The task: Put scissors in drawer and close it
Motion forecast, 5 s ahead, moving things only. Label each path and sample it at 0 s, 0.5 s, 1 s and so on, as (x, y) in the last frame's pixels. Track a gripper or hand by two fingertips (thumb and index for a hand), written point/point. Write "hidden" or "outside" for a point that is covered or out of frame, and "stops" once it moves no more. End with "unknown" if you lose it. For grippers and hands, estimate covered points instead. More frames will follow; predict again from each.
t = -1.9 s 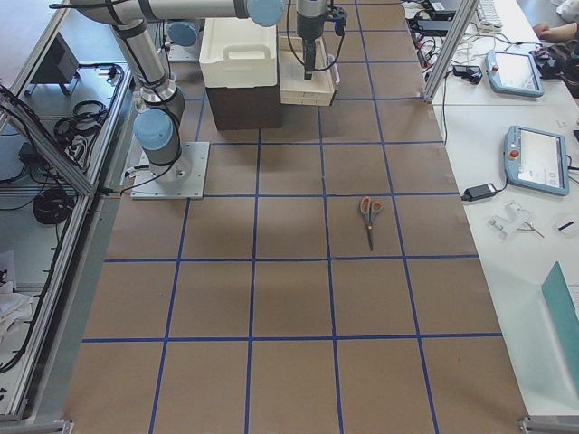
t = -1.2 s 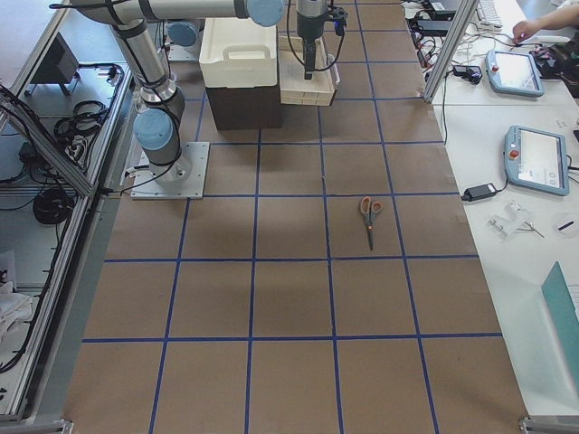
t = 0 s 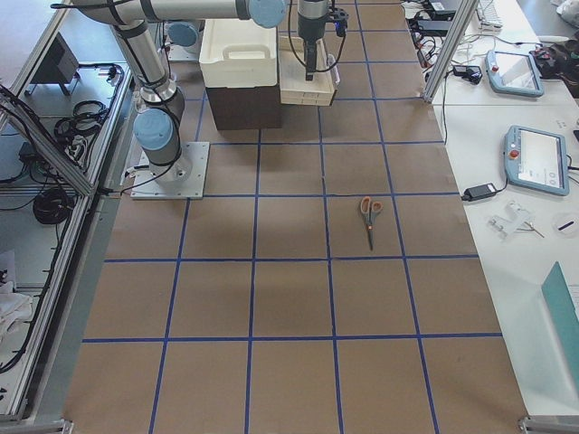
left gripper: (309, 80)/(309, 71) (313, 84)/(311, 73) (316, 89)/(312, 76) (328, 105)/(318, 92) (346, 132)/(326, 118) (361, 157)/(334, 146) (368, 180)/(340, 174) (375, 203)/(345, 202) (379, 217)/(350, 218) (381, 221)/(353, 223) (381, 223)/(353, 225)

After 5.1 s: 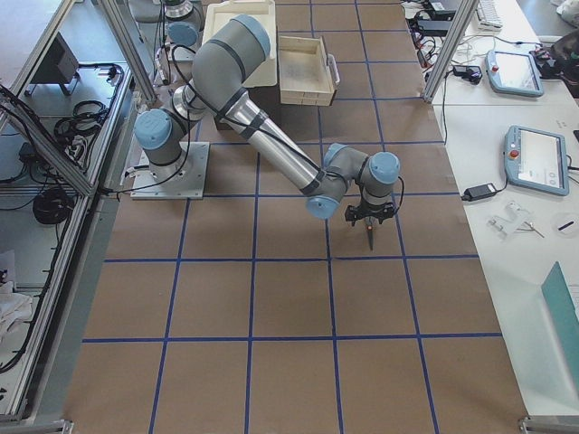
orange-handled scissors: (370, 219) (370, 219) (369, 206) (370, 183) (371, 161) (356, 122) (340, 82) (326, 60) (315, 60) (303, 60) (302, 67)
left gripper: (381, 223)/(353, 225) (378, 224)/(356, 226) (373, 209)/(362, 211) (374, 185)/(364, 187) (375, 162)/(366, 164) (361, 125)/(352, 127) (345, 87)/(336, 88) (331, 65)/(322, 66) (319, 64)/(311, 64) (308, 62)/(300, 63) (313, 64)/(301, 63)

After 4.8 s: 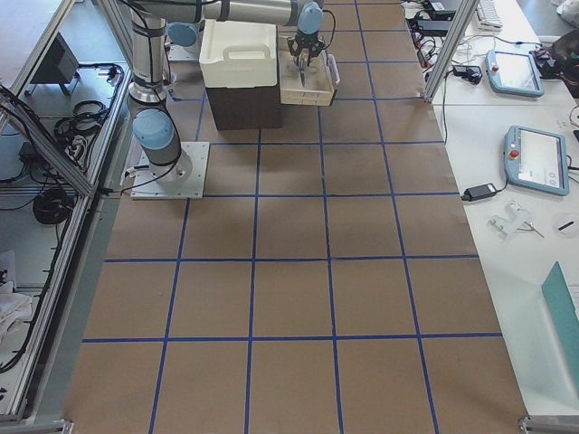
left gripper: (308, 64)/(297, 65) (318, 63)/(307, 59) (328, 62)/(317, 53) (336, 63)/(325, 50) (337, 68)/(331, 56) (334, 73)/(330, 62) (329, 77)/(327, 66) (325, 79)/(323, 68) (320, 80)/(319, 71) (316, 80)/(316, 71) (313, 80)/(313, 70)
human hand: outside outside outside outside (570, 33)/(563, 29) (567, 43)/(561, 39) (565, 48)/(559, 45) stops

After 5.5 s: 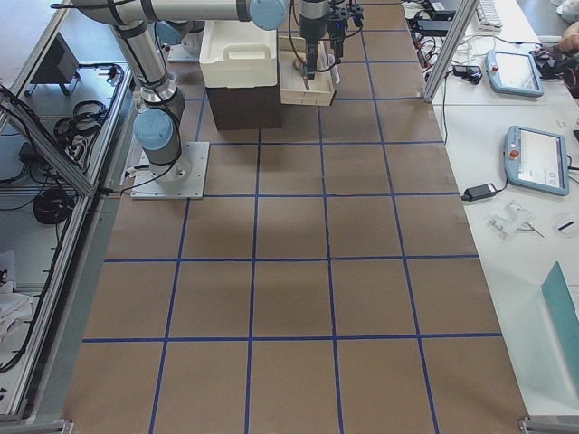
orange-handled scissors: (304, 71) (304, 71) (304, 71) (304, 70) (302, 70) (301, 69) (299, 69) (294, 69) (291, 69) hidden hidden
wooden drawer with white handle: (306, 71) (306, 71) (306, 71) (306, 70) (305, 70) (304, 70) (302, 70) (297, 70) (288, 70) (273, 70) (263, 70)
left gripper: (310, 80)/(310, 70) (309, 79)/(309, 70) (307, 79)/(307, 70) (306, 80)/(306, 70) (305, 81)/(305, 71) (304, 82)/(304, 72) (304, 82)/(304, 72) (304, 83)/(304, 73) (305, 85)/(305, 75) (308, 89)/(308, 79) (311, 93)/(311, 82)
right gripper: (338, 64)/(337, 57) (344, 72)/(344, 63) (346, 78)/(346, 70) (346, 84)/(346, 74) (343, 85)/(343, 76) (340, 86)/(340, 77) (336, 86)/(337, 77) (332, 81)/(331, 73) (324, 78)/(322, 70) (311, 77)/(310, 70) (304, 76)/(303, 69)

